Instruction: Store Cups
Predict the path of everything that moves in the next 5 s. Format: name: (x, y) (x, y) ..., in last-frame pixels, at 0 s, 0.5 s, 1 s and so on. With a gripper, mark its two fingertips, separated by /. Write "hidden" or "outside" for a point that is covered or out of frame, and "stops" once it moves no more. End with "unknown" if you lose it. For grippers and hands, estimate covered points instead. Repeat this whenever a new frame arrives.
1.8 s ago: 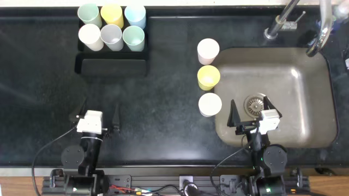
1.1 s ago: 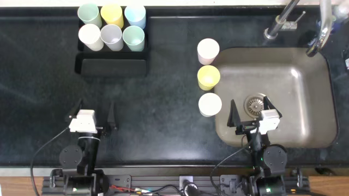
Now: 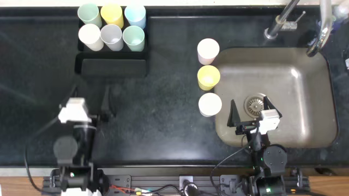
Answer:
pink cup: (208, 51) (208, 51) (208, 51) (208, 51) (207, 51) (205, 49) (197, 37) (169, 25) (95, 42) (91, 48) (87, 53)
robot's left gripper: (76, 86)/(106, 87) (99, 37)/(129, 39) (162, 29)/(191, 30) (184, 38)/(211, 37) (185, 45)/(209, 43) (192, 44)/(203, 43) (194, 47)/(195, 47) (156, 12)/(156, 12) (86, 52)/(87, 51) (72, 64)/(72, 63) (82, 64)/(82, 64)

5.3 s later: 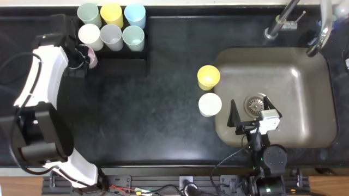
yellow cup: (208, 77) (208, 77) (208, 77) (208, 77) (208, 77) (208, 77) (208, 77) (208, 77) (208, 76) (203, 67) (159, 46)
robot's left gripper: (84, 67)/(84, 66) (84, 70)/(84, 69) (84, 70)/(84, 66) (81, 67)/(81, 61) (53, 41)/(57, 20) (89, 5)/outside (179, 55)/(200, 55) (188, 63)/(210, 64) (187, 70)/(204, 70) (196, 68)/(199, 68) (159, 30)/(160, 29)

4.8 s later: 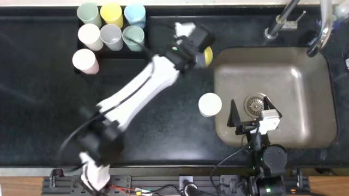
yellow cup: (200, 56) (99, 30) (107, 54) (110, 58) stops
robot's left gripper: (189, 54)/(191, 54) (93, 36)/(93, 36) (104, 65)/(104, 65) (106, 67)/(106, 67) (107, 70)/(107, 70) (106, 68)/(107, 68) (105, 68)/(106, 65) (106, 66)/(106, 63) (81, 44)/(83, 14) (27, 30)/(60, 20) (60, 88)/(92, 86)

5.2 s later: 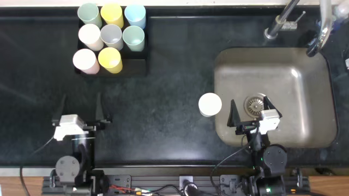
robot's left gripper: (66, 94)/(97, 92) (81, 100)/(109, 99) stops
robot's right gripper: (234, 100)/(263, 97) (234, 100)/(263, 97) (234, 100)/(263, 97) (234, 100)/(263, 97) (234, 100)/(263, 97) (234, 100)/(263, 97) (243, 96)/(276, 95) (239, 95)/(273, 92) (217, 101)/(243, 99) (217, 103)/(242, 100) (213, 104)/(238, 98)

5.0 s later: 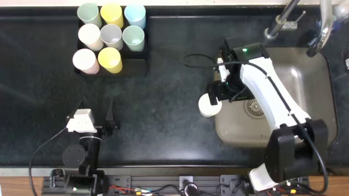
white cup: (210, 105) (210, 103) (208, 99) (189, 67) (155, 37) (137, 60) (137, 62) (136, 62) (135, 61) stops
robot's right gripper: (213, 104)/(238, 98) (214, 103)/(229, 99) (219, 100)/(220, 100) (206, 61)/(207, 61) (153, 36)/(154, 36) (149, 61)/(149, 61) (149, 60)/(149, 60) (148, 61)/(148, 61) (145, 60)/(147, 60) (140, 61)/(152, 58) (148, 35)/(166, 28)

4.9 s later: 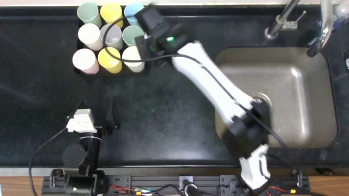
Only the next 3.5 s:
robot's right gripper: (143, 45)/(159, 39) (209, 44)/(240, 35) (234, 89)/(269, 81) (228, 100)/(259, 92) (230, 102)/(259, 96) stops

